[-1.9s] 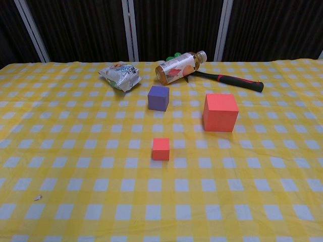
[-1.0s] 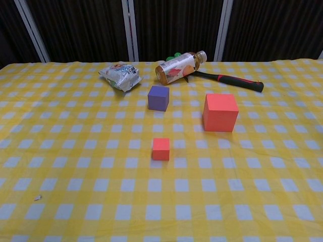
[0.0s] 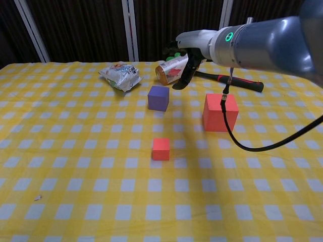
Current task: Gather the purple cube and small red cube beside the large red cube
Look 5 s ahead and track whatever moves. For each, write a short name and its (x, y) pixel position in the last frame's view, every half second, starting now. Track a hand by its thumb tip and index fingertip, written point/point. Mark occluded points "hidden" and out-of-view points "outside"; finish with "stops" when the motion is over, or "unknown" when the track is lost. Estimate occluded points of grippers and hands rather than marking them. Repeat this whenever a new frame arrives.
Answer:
purple cube: (158, 98) (158, 98) (158, 98) (158, 98) (159, 100) (154, 102) (156, 104) (176, 105) (182, 110) (187, 113) (190, 115)
five-fingered robot hand: (174, 87)/(164, 52) (154, 90)/(150, 59) (148, 97)/(146, 77) (152, 99)/(150, 79) (153, 103)/(152, 86) (149, 105)/(148, 90) (150, 108)/(148, 91) (171, 109)/(168, 92) (176, 114)/(174, 97) (180, 118)/(178, 100) (183, 119)/(181, 102)

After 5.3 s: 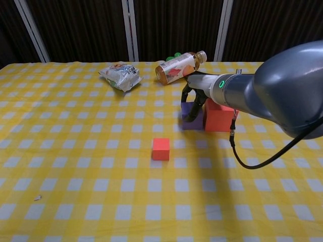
small red cube: (161, 149) (161, 149) (161, 149) (161, 149) (161, 149) (161, 149) (163, 152) (157, 143) (152, 126) (155, 112) (160, 113)
five-fingered robot hand: (185, 120)/(183, 103) (184, 119)/(179, 102) (172, 122)/(165, 102) (155, 136)/(148, 117) (157, 151)/(150, 132) (161, 156)/(155, 137) (162, 160)/(157, 141) (155, 149)/(152, 132) (149, 131)/(147, 116) (152, 117)/(151, 103) (157, 118)/(156, 104)

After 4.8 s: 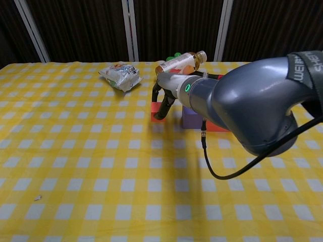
small red cube: (158, 112) (163, 115) (169, 115) (171, 117) (171, 118) (171, 118) (171, 119) (172, 119) stops
five-fingered robot hand: (155, 116)/(154, 103) (160, 119)/(159, 106) (166, 119)/(165, 106) (169, 120)/(167, 106) (166, 122)/(161, 106) (160, 124)/(153, 109) (166, 129)/(159, 115) (169, 131)/(161, 118) (167, 131)/(158, 119) (168, 130)/(158, 119) (173, 127)/(164, 117)

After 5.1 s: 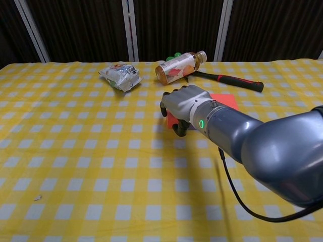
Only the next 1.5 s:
purple cube: (193, 116) (196, 116) stops
small red cube: (174, 118) (180, 118) (183, 118) (183, 118)
five-fingered robot hand: (175, 126)/(165, 116) (180, 126)/(171, 116) (184, 127)/(174, 117) (172, 123)/(156, 103)

